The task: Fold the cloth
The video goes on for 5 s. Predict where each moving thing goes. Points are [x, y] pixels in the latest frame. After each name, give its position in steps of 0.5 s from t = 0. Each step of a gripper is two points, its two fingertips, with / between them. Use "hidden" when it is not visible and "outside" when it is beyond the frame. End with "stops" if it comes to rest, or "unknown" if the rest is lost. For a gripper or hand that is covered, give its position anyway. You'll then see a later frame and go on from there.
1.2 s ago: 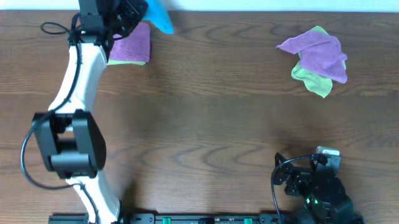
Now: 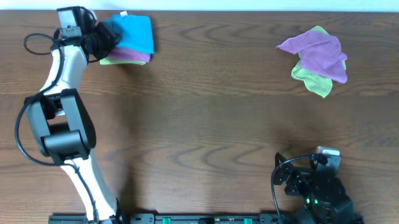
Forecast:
blue cloth: [130, 34] [121, 37] stops
robot's left gripper: [120, 38]/[120, 38] [98, 53]/[106, 41] [93, 61]/[108, 43] [73, 62]/[96, 46] [69, 84]/[97, 66] [102, 112]/[131, 103] [103, 135]/[134, 135] [103, 147]/[133, 148] [101, 154]/[132, 155] stops

